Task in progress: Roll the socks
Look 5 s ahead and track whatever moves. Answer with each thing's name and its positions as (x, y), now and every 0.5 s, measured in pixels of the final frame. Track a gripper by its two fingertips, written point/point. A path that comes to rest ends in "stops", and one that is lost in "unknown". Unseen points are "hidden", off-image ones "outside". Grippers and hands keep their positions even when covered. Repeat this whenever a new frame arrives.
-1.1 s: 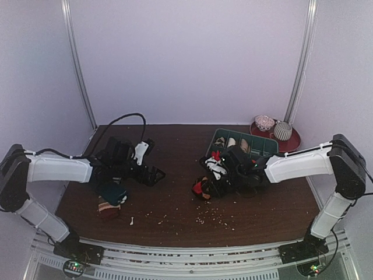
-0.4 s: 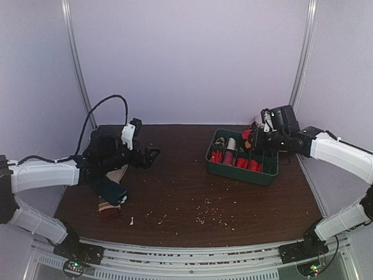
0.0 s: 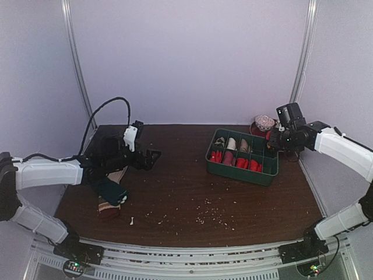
rolled black, red and orange sock: (272, 139) hidden hidden hidden hidden hidden (257, 149) hidden hidden hidden hidden
left gripper: (161, 153)/(159, 152) (162, 155)/(160, 152) (163, 156)/(161, 154) (163, 157)/(161, 156) (164, 159)/(161, 157) (164, 160)/(162, 158) (165, 161)/(163, 159) stops
right gripper: (269, 144)/(270, 136) (271, 150)/(270, 145) (270, 154)/(266, 150) (265, 155)/(261, 151) (262, 154)/(259, 151) (261, 153)/(257, 149) (266, 150)/(260, 146) (266, 152)/(260, 149) (265, 154)/(259, 151) stops

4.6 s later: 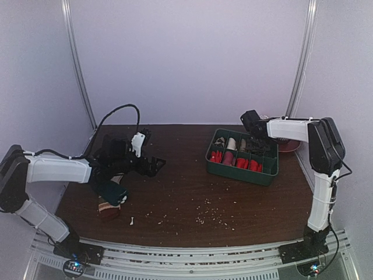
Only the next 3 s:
left gripper: (166, 162)/(164, 160) (167, 163)/(164, 161) (168, 162)/(165, 160) (168, 161)/(166, 159) (168, 161)/(165, 159) (167, 159)/(164, 157) (164, 153)/(161, 150)
right gripper: (261, 154)/(256, 151) (263, 155)/(257, 153) (262, 154)/(256, 151) (264, 152)/(256, 148) (266, 148)/(257, 145) (270, 145)/(258, 140) (248, 143)/(238, 138)

